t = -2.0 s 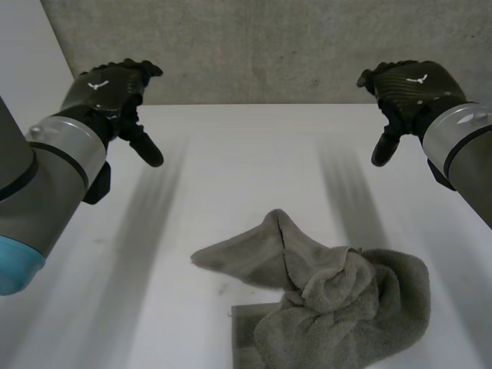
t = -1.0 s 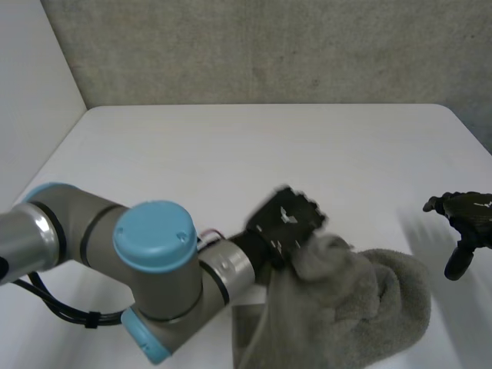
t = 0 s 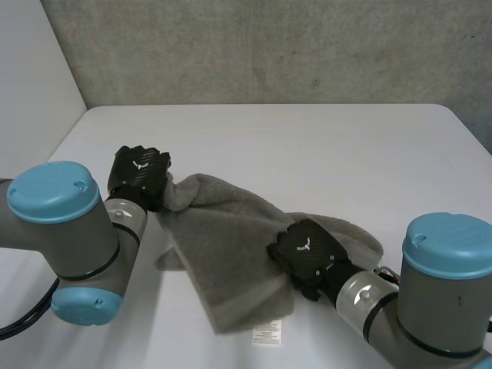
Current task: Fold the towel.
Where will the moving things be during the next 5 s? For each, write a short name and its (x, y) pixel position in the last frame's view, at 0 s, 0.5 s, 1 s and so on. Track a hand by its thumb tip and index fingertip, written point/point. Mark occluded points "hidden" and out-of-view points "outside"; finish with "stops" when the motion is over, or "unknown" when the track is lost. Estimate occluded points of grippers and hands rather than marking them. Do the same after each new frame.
gray towel: (257, 248) (266, 241) (274, 234) (281, 228) (280, 226) (278, 222) (272, 216) (283, 149) (269, 156) (247, 181) (247, 198)
left robot hand: (163, 198)/(168, 165) (172, 211)/(184, 165) (182, 223)/(199, 165) (188, 236)/(213, 170) (188, 237)/(210, 196) (187, 224)/(201, 200) (175, 209)/(185, 177) (76, 113)/(94, 73) (82, 104)/(93, 77) (109, 156)/(117, 134) (134, 192)/(152, 162)
right robot hand: (310, 297)/(271, 251) (317, 293)/(282, 243) (324, 290)/(293, 235) (326, 290)/(298, 233) (329, 264)/(307, 219) (335, 233)/(317, 192) (354, 181)/(342, 135) (458, 80)/(436, 41) (424, 62)/(406, 33) (380, 162)/(363, 133) (373, 212)/(352, 181)

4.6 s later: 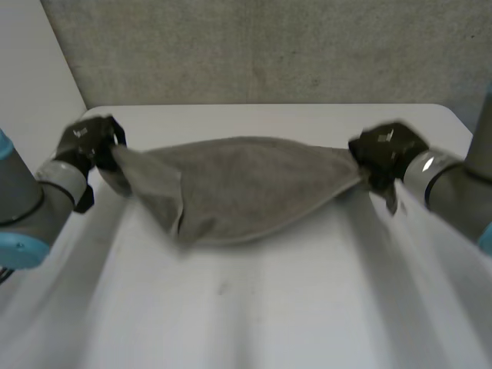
gray towel: (242, 186) (248, 201) (254, 215) (253, 216) (251, 217) (250, 218) (247, 220) (253, 205) (262, 181) (270, 158) (257, 77)
left robot hand: (115, 168)/(122, 146) (138, 198)/(159, 166) (162, 229)/(196, 185) (162, 235)/(192, 200) (163, 241)/(189, 215) (152, 243)/(176, 223) (141, 246)/(163, 226) (115, 211)/(131, 192) (101, 153)/(112, 136) (106, 102)/(115, 84) outside
right robot hand: (373, 187)/(355, 158) (373, 219)/(352, 187) (373, 251)/(348, 217) (373, 252)/(348, 218) (373, 252)/(348, 219) (373, 253)/(348, 220) (372, 254)/(347, 221) (398, 220)/(374, 187) (416, 153)/(394, 121) (417, 81)/(397, 49) outside

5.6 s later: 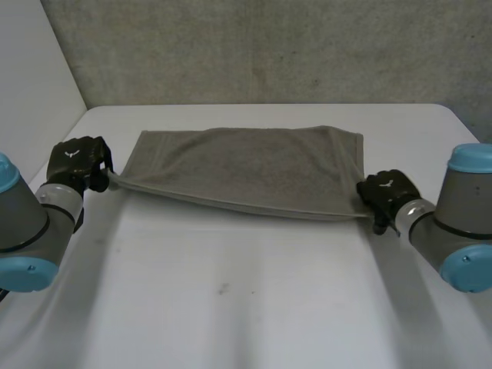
gray towel: (250, 169) (257, 197) (262, 209) (264, 200) (265, 191) (271, 187) (274, 188) (272, 188) (271, 187) (271, 185) (272, 201)
left robot hand: (103, 188)/(110, 171) (94, 218)/(104, 202) (102, 222)/(111, 207) (133, 186)/(139, 172) (149, 174)/(155, 137) (145, 171)/(153, 112) (143, 179)/(152, 118) (144, 210)/(157, 158) (145, 224)/(158, 187) (148, 221)/(156, 201) (129, 226)/(139, 205)
right robot hand: (378, 231)/(362, 198) (421, 257)/(393, 224) (435, 251)/(406, 221) (408, 195)/(392, 173) (402, 171)/(389, 136) (409, 166)/(396, 121) (418, 171)/(407, 123) (413, 198)/(402, 159) (408, 208)/(397, 182) (409, 200)/(399, 182) (425, 225)/(405, 201)

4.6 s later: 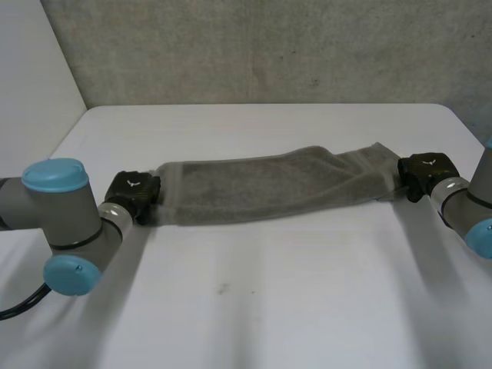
gray towel: (272, 185) (272, 204) (278, 213) (277, 214) (277, 214) (305, 217) (288, 223) (264, 225) stops
left robot hand: (147, 221)/(155, 200) (125, 228)/(135, 207) (114, 236)/(125, 215) (108, 234)/(121, 206) (111, 240)/(123, 209) (111, 244)/(124, 212) (108, 240)/(122, 207) (129, 220)/(141, 179) (202, 223)/(215, 178) (227, 230)/(239, 188) (204, 225)/(212, 188)
right robot hand: (413, 199)/(403, 181) (428, 231)/(406, 206) (442, 256)/(419, 221) (444, 244)/(428, 211) (455, 233)/(441, 207) (472, 193)/(458, 165) (322, 228)/(290, 193) (237, 244)/(196, 192) (305, 252)/(272, 190) (340, 267)/(314, 211) (340, 266)/(316, 219)

